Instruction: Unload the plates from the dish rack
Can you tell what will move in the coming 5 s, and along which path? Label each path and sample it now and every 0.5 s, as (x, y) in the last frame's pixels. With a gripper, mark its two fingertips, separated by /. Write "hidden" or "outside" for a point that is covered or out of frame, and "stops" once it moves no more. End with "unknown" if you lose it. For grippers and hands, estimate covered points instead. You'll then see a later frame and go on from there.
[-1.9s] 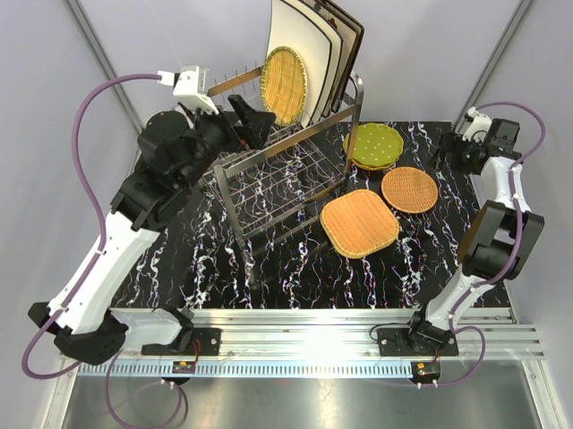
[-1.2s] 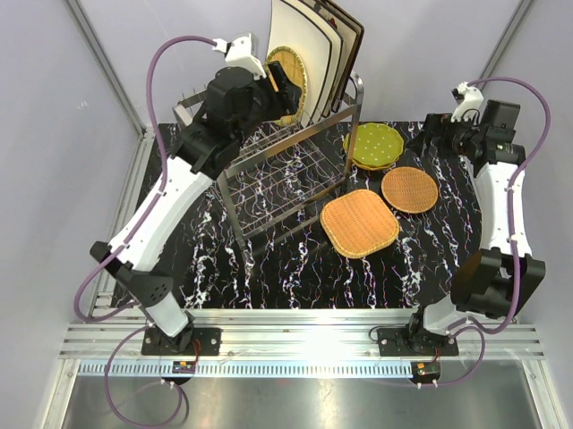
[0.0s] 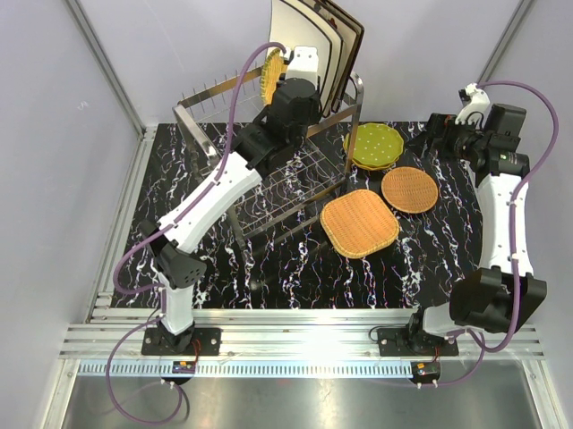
round yellow woven plate: (280, 85) (281, 79) (284, 58) (286, 42) (284, 64) (297, 107) (317, 139) (333, 153) (342, 162) (344, 167) (362, 167)
robot's left gripper: (297, 97)/(308, 98) (301, 91)/(302, 91) (304, 75)/(306, 75) (299, 59)/(300, 59) (292, 89)/(293, 90) (297, 133)/(298, 134) (318, 168)/(319, 169) (337, 184)/(337, 185) (348, 192)/(349, 194) (350, 202)/(350, 204) (319, 174)/(339, 210)
robot's right gripper: (407, 145)/(433, 145) (407, 144)/(433, 144) (407, 144)/(433, 144) (406, 143)/(432, 143) (400, 142)/(422, 138) (395, 138)/(410, 132) (395, 138)/(399, 138) (375, 147)/(378, 150) (366, 157)/(370, 161) (365, 166)/(365, 166) (386, 166)/(387, 166)

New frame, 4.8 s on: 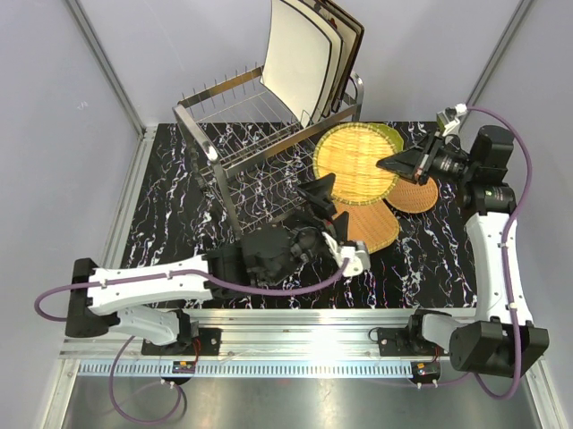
round yellow woven plate: (357, 164) (372, 174) (388, 173) (396, 173) (403, 174) (410, 175) (413, 182) (415, 189) stops
robot's left gripper: (336, 178)/(348, 213) (294, 173)/(323, 207) (260, 178)/(297, 205) (255, 184)/(292, 208) (254, 184)/(292, 208) (257, 184)/(294, 208) (258, 184)/(295, 207) (262, 183)/(299, 206) (262, 182)/(299, 205) (261, 183)/(299, 204) (250, 170)/(290, 188)
robot's right gripper: (378, 164)/(378, 164) (394, 173)/(394, 173) (408, 172)/(408, 172) (418, 173)/(419, 174) (421, 176)/(422, 177) (428, 174)/(429, 174) (431, 181)/(432, 182) (426, 180)/(438, 189) (427, 187)/(445, 193) (423, 192)/(444, 192) (424, 166)/(448, 160)

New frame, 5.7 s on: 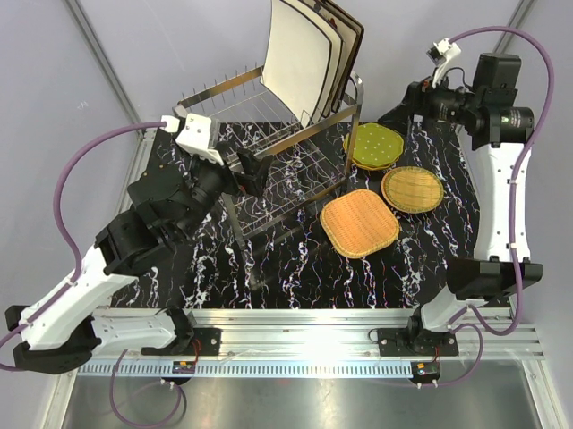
square white black-rimmed plate: (296, 60) (296, 60) (296, 60) (296, 60) (296, 60) (296, 60) (293, 58) (291, 57) (291, 56) (287, 56) (282, 54)
robot's left gripper: (231, 144)/(271, 155) (218, 150)/(258, 159) (218, 157)/(256, 165) (213, 158)/(251, 165) (213, 160)/(251, 167) (213, 161)/(251, 168) (207, 162)/(245, 168) stops
robot's right gripper: (379, 120)/(397, 108) (336, 105)/(354, 92) (320, 94)/(341, 86) (311, 88)/(335, 85) (301, 88)/(323, 86) (292, 85)/(320, 82) (297, 84)/(316, 81) (301, 81)/(317, 79) (305, 78)/(314, 76) (306, 74)/(310, 73) (304, 62)/(309, 61)

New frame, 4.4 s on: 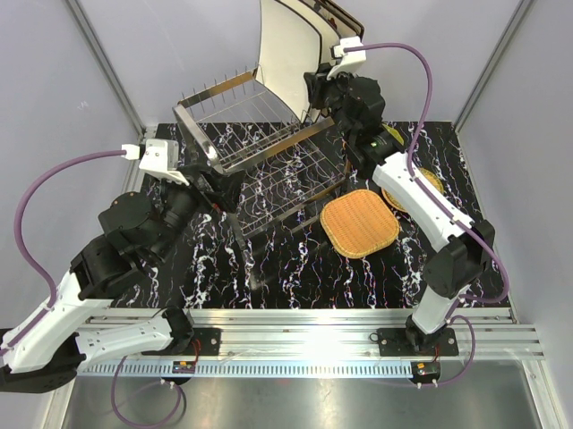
square white black-rimmed plate: (288, 56) (282, 55) (284, 50) (284, 40) (288, 32) (293, 35) (308, 33) (314, 42) (319, 75) (323, 98) (319, 115)
robot's left gripper: (205, 166)/(243, 171) (205, 166)/(243, 171) (207, 164)/(245, 169) (208, 161)/(246, 166) (208, 160)/(246, 164) (210, 160)/(248, 164) (210, 159)/(246, 162) (218, 155)/(250, 159) (231, 156)/(256, 161) (256, 154)/(268, 150) (284, 150)/(287, 146)
robot's right gripper: (307, 74)/(311, 73) (305, 65)/(309, 63) (305, 45)/(309, 44) (305, 31)/(310, 29) (314, 9)/(319, 8) (321, 19)/(325, 19) (342, 12)/(346, 12) (353, 22)/(356, 24) (362, 61)/(364, 62) (363, 83)/(364, 84) (357, 96)/(358, 98)

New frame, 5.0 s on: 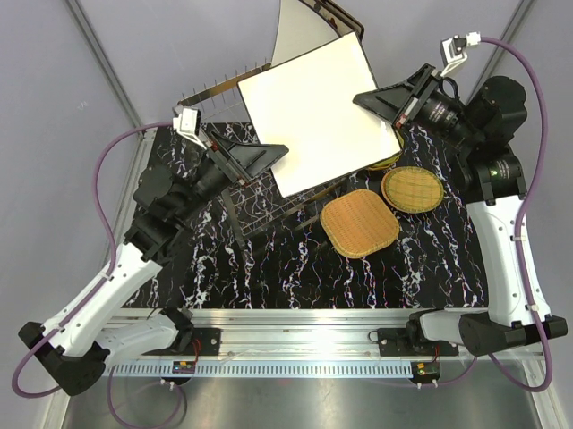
square white black-rimmed plate: (319, 115) (317, 120) (315, 121) (301, 117) (265, 103) (202, 74) (140, 50) (101, 65) (101, 106) (113, 153) (131, 185)
robot's left gripper: (283, 150)/(286, 146) (286, 146)/(287, 144) (284, 144)/(284, 143) (272, 142)/(272, 141) (240, 132)/(241, 131) (187, 104)/(187, 103) (129, 83)/(129, 83) (103, 103)/(103, 102) (106, 139)/(106, 138) (120, 179)/(119, 178) (138, 209)/(138, 208)
robot's right gripper: (357, 96)/(358, 97) (354, 101)/(355, 103) (353, 96)/(356, 100) (355, 95)/(361, 98) (358, 110)/(369, 100) (359, 119)/(375, 101) (357, 129)/(376, 110) (360, 129)/(379, 112) (358, 140)/(375, 122) (358, 142)/(374, 125) (358, 143)/(374, 127)

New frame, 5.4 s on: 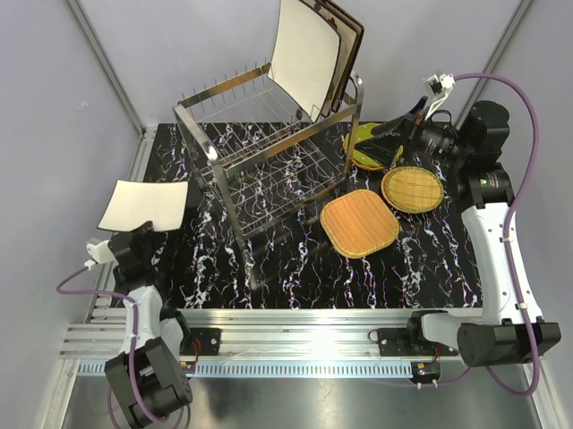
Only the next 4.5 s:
square white black-rimmed plate: (145, 206) (154, 216) (160, 223) stops
robot's left gripper: (147, 224)/(147, 223) (158, 237)/(158, 236) (162, 244)/(160, 229) (168, 254)/(164, 227) (167, 257)/(166, 228) (162, 257)/(165, 227) (162, 230)/(172, 203) (163, 204)/(177, 181) (159, 185)/(175, 163) (159, 185)/(174, 163)
robot's right gripper: (357, 144)/(372, 130) (356, 144)/(370, 132) (355, 143)/(369, 132) (355, 144)/(369, 133) (355, 145)/(369, 134) (355, 146)/(368, 133) (358, 136)/(370, 113) (332, 107)/(350, 89) (323, 79)/(347, 75) (324, 67)/(338, 69)

